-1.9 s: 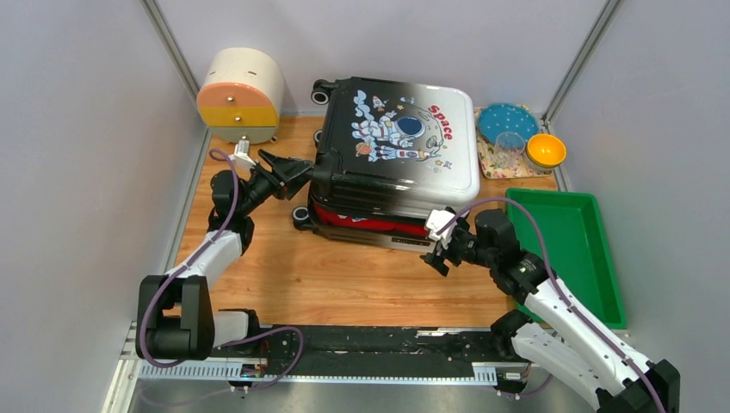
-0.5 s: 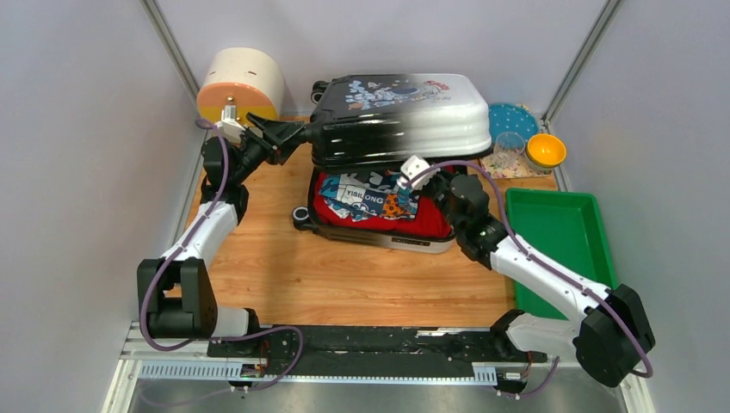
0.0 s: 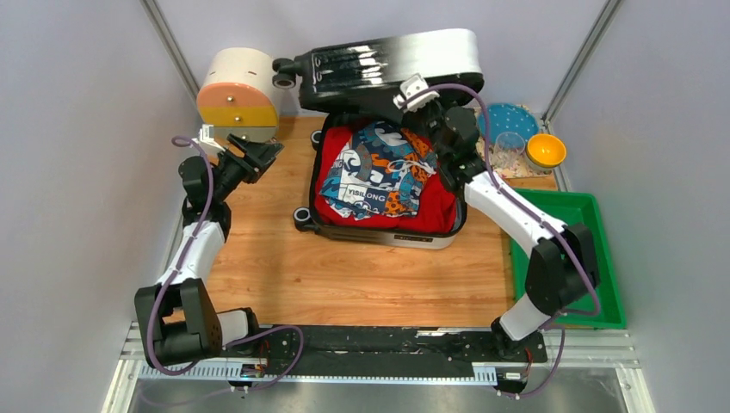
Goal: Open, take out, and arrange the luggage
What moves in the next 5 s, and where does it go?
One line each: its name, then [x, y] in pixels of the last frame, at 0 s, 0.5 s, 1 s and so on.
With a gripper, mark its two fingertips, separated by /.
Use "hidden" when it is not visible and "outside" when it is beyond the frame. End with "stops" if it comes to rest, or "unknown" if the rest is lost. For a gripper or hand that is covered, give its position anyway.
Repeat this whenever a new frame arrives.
hard-shell space-print suitcase: [388, 140] [381, 124] [386, 124] [388, 124] [381, 127] [375, 130] [372, 131] [374, 129] stops
blue and orange patterned shorts: [375, 173] [375, 173] [375, 173] [372, 175] [365, 181] [359, 185] [358, 187] [360, 186] [365, 181] stops
large bright red garment: [386, 181] [386, 181] [386, 181] [382, 184] [373, 190] [367, 194] [365, 196] [368, 194] [374, 190] stops
folded dark red cloth: [358, 156] [358, 156] [358, 156] [355, 158] [348, 163] [343, 167] [342, 169] [344, 168] [348, 165] stops
robot's left gripper: [274, 155]/[281, 144] [285, 182]/[300, 178] [306, 168]/[322, 168] [315, 167]/[315, 167] [297, 179]/[297, 179] [298, 179]/[298, 179] [299, 179]/[299, 179] [300, 179]/[300, 179] [307, 175]/[307, 175] [290, 187]/[303, 182] [289, 188]/[302, 184]
robot's right gripper: [425, 82]/[428, 80] [425, 35]/[448, 24] [436, 33]/[460, 22] [443, 27]/[467, 16] [443, 34]/[468, 23] [444, 64]/[469, 50] [446, 166]/[468, 160] [446, 175]/[447, 175] [448, 163]/[452, 163] [507, 161]/[529, 161] [510, 231]/[528, 230]

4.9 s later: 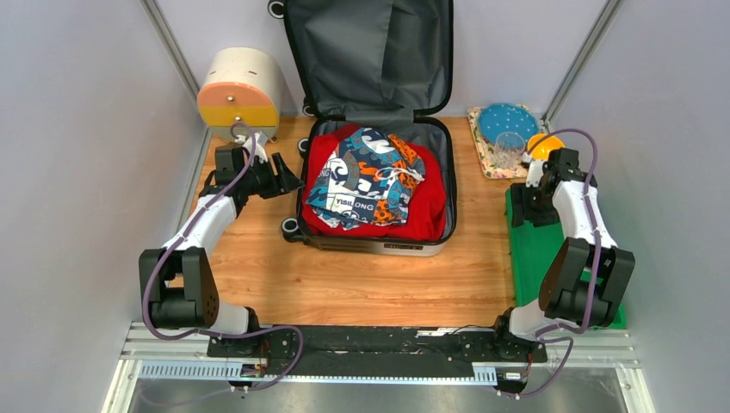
blue and orange patterned shorts: [366, 179] [366, 179] [366, 179] [366, 179] [370, 177] [373, 174] [376, 170] [376, 164] [384, 163] [442, 150] [511, 194]
green plastic tray: [563, 258] [552, 250] [516, 236] stops
robot's left gripper: [288, 186]/[302, 182] [289, 189]/[302, 186] [289, 195]/[304, 192] [306, 175]/[318, 187] [342, 195]/[338, 220] [350, 209]/[349, 216] [363, 178]/[363, 178] [365, 179]/[365, 179] [365, 178]/[366, 182] [354, 161]/[360, 178] [354, 173]/[361, 188]
robot's right gripper: [512, 225]/[532, 224] [499, 228]/[500, 228] [463, 213]/[468, 215] [457, 199]/[471, 203] [452, 192]/[467, 194] [444, 198]/[461, 198] [414, 189]/[432, 166] [368, 209]/[375, 173] [370, 175]/[370, 173] [454, 133]/[454, 133] [516, 158]/[517, 158]

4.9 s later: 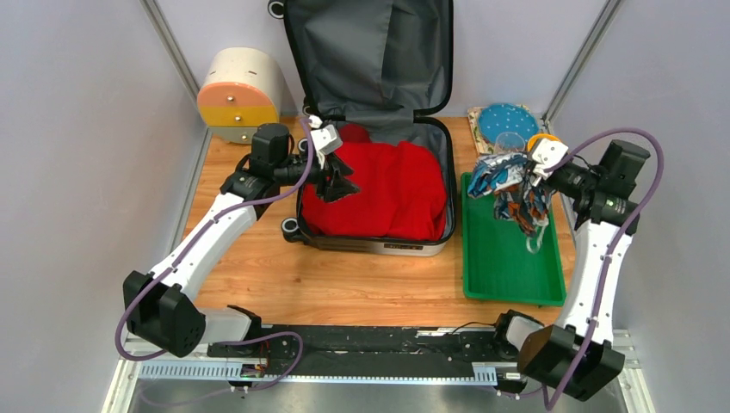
blue and orange patterned shorts: [511, 192] [509, 212] [498, 228] [492, 237] [495, 239] [493, 243] [498, 242] [504, 237] stops
robot's left gripper: [354, 173]/[360, 188] [354, 178]/[360, 193] [352, 187]/[359, 201] [348, 182]/[357, 195] [347, 186]/[351, 202] [350, 192]/[353, 209] [348, 199]/[351, 214] [347, 199]/[350, 215] [392, 200]/[393, 217] [406, 222]/[407, 232] [396, 197]/[396, 197]
robot's right gripper: [515, 155]/[515, 155] [508, 189]/[509, 189] [488, 267]/[490, 249] [510, 267]/[512, 237] [512, 233]/[519, 203] [485, 270]/[490, 243] [490, 282]/[492, 271] [509, 272]/[511, 245] [479, 231]/[495, 210] [465, 200]/[487, 199] [457, 200]/[478, 205]

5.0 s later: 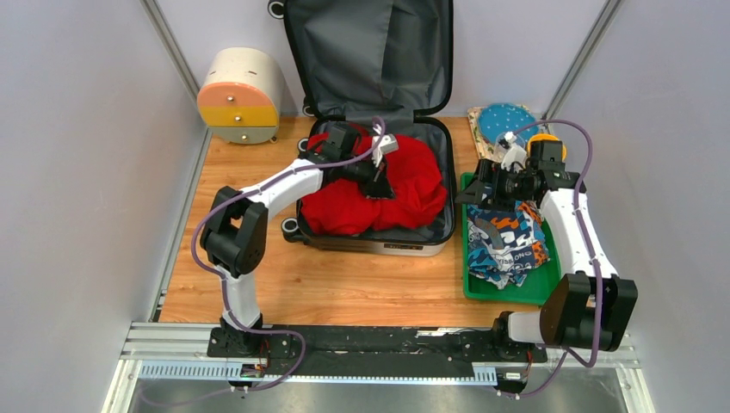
large bright red garment: [374, 185] [370, 180] [372, 183] [372, 185] [373, 186] [385, 183] [396, 181] [397, 181] [397, 180] [400, 174] [411, 164]
robot's left gripper: [395, 196]/[395, 196] [387, 175]/[387, 175] [387, 187]/[387, 187] [399, 216]/[399, 216] [392, 209]/[394, 220] [325, 159]/[341, 164] [316, 180]/[336, 175] [328, 189]/[345, 178] [344, 179]/[344, 179] [345, 166]/[345, 166] [354, 157]/[354, 157]
robot's right gripper: [455, 200]/[476, 205] [424, 197]/[441, 207] [415, 180]/[432, 197] [413, 179]/[431, 198] [417, 183]/[417, 183] [444, 166]/[444, 166] [464, 168]/[464, 168] [464, 169]/[464, 169] [462, 168]/[463, 168] [464, 165]/[465, 165] [472, 155]/[472, 155]

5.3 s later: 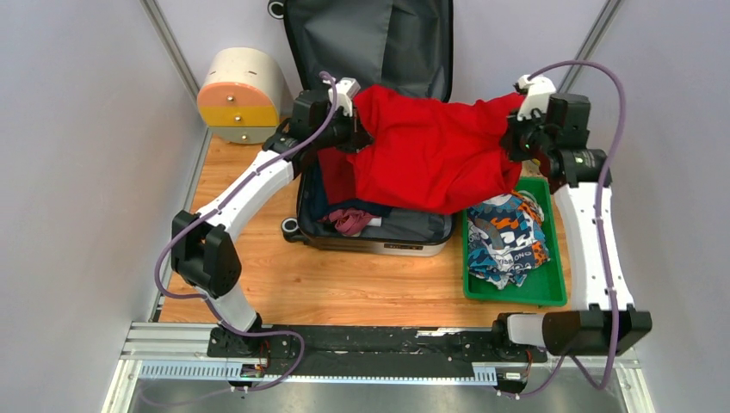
large bright red garment: [433, 151] [500, 202] [532, 217] [525, 222] [523, 227] [522, 228] [522, 227] [519, 225] stops
robot's left gripper: [375, 140]/[375, 140] [470, 226]/[470, 226] [498, 260]/[498, 260] [501, 268]/[508, 281] [458, 246]/[460, 270] [453, 244]/[444, 271] [461, 255]/[461, 256] [481, 285]/[481, 285] [459, 263]/[454, 287] [384, 184]/[392, 203] [355, 188]/[359, 197]
robot's right gripper: [503, 141]/[504, 141] [578, 173]/[579, 173] [548, 162]/[549, 162] [511, 175]/[515, 173] [515, 170]/[544, 161] [551, 218]/[584, 227] [537, 234]/[555, 244] [532, 214]/[532, 214] [533, 203]/[560, 202] [501, 233]/[522, 221] [500, 212]/[522, 200]

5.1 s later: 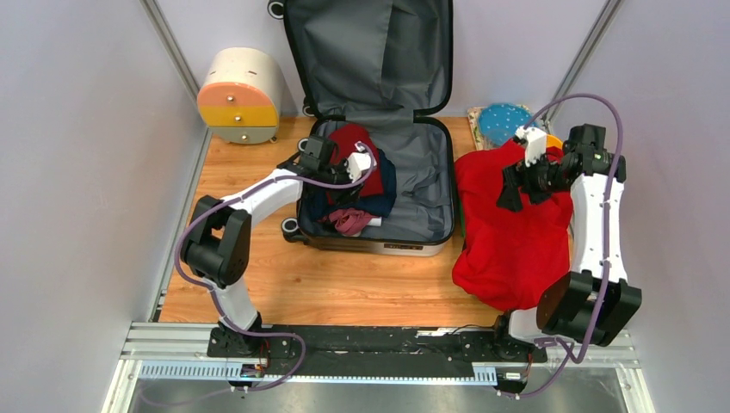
robot's left gripper: [354, 189]/[359, 199] [356, 194]/[357, 196] [348, 182]/[351, 187] [348, 178]/[352, 183] [348, 181]/[352, 187] [350, 175]/[355, 185] [352, 180]/[358, 190] [354, 178]/[361, 189] [355, 179]/[356, 180] stops
robot's right gripper: [497, 204]/[519, 191] [459, 186]/[479, 176] [391, 167]/[407, 170] [373, 175]/[385, 180] [373, 185]/[373, 186] [366, 178]/[366, 178] [360, 168]/[360, 168] [358, 164]/[358, 164] [357, 161]/[357, 161] [383, 145]/[397, 147] [380, 185]/[385, 152]

